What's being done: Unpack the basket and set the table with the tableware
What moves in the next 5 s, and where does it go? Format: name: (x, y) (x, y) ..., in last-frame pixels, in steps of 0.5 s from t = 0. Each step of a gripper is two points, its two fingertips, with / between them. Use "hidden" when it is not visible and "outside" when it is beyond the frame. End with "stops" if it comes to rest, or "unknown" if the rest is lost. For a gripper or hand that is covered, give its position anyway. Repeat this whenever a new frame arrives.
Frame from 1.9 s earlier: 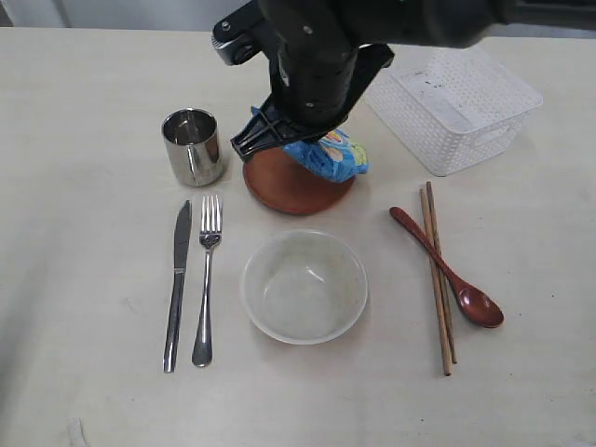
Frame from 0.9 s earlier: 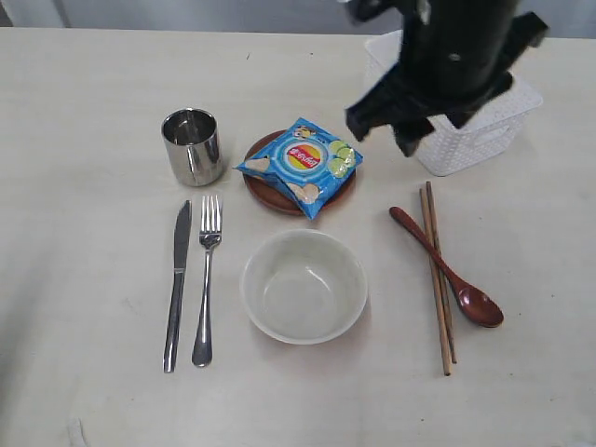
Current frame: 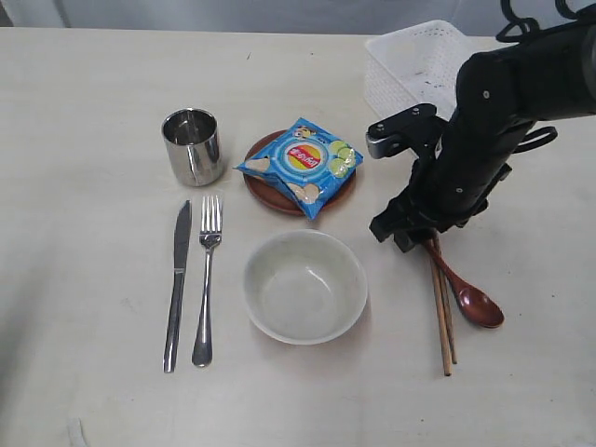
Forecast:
dark red wooden spoon: (449, 270) (449, 270) (446, 279) (416, 255) (325, 233) (263, 230) (268, 250) (266, 269) stops
robot's right gripper: (400, 247)/(436, 228) (387, 250)/(421, 229) (399, 249)/(410, 242) (400, 208)/(412, 201) (310, 167)/(323, 161) (218, 204)/(231, 193) (221, 221)/(234, 206) (215, 223)/(239, 196) (320, 192)/(351, 181) (436, 247)/(471, 241) (427, 274)/(459, 268)

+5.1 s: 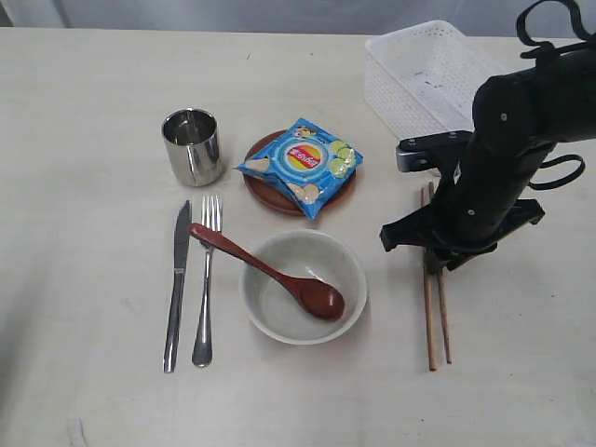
wooden chopstick: (427, 278) (371, 286) (386, 284) stops
wooden chopstick: (440, 272) (468, 272) (378, 252) (323, 277) (289, 287) (283, 289) stops
robot's right gripper: (433, 274)/(454, 270) (463, 265)/(467, 264) (371, 241)/(375, 241) (290, 280)/(294, 280) (286, 273)/(289, 273) (265, 263)/(300, 267) (341, 208)/(380, 200) (396, 291)/(435, 281) (376, 304)/(412, 295) (377, 300)/(406, 293) (377, 309)/(410, 301)

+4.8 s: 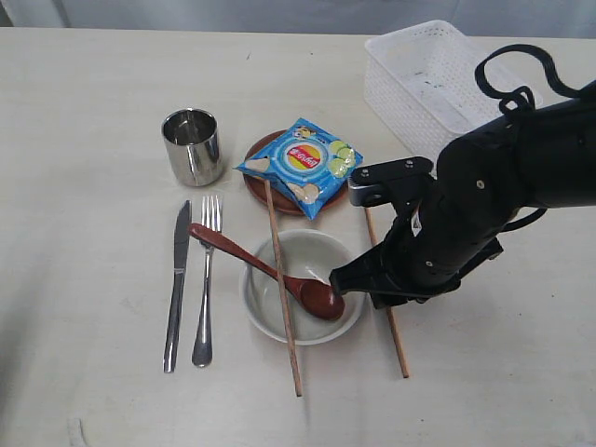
wooden chopstick: (385, 284) (385, 284) (394, 287) (394, 256) (338, 254) (304, 259) (309, 274) (306, 277) (303, 279) (298, 280) (292, 281)
robot's right gripper: (375, 301)/(408, 292) (380, 308)/(406, 301) (397, 298)/(400, 297) (405, 273)/(408, 272) (335, 280)/(339, 279) (309, 274)/(313, 274) (312, 287)/(316, 287) (302, 292)/(329, 291) (276, 290)/(317, 285) (259, 280)/(300, 276) (253, 281)/(294, 277)

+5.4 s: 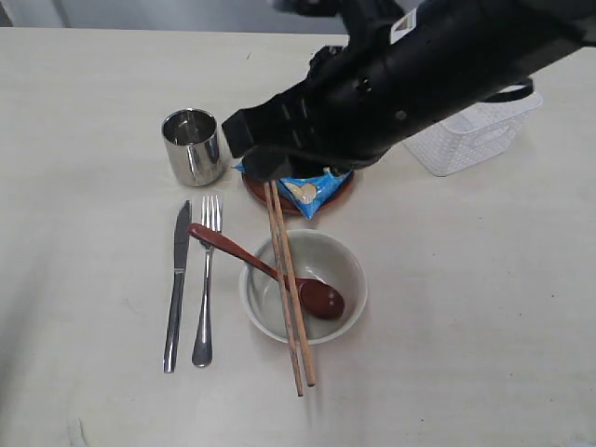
robot's right gripper: (244, 181)/(280, 174) outside outside outside outside outside outside outside outside outside outside

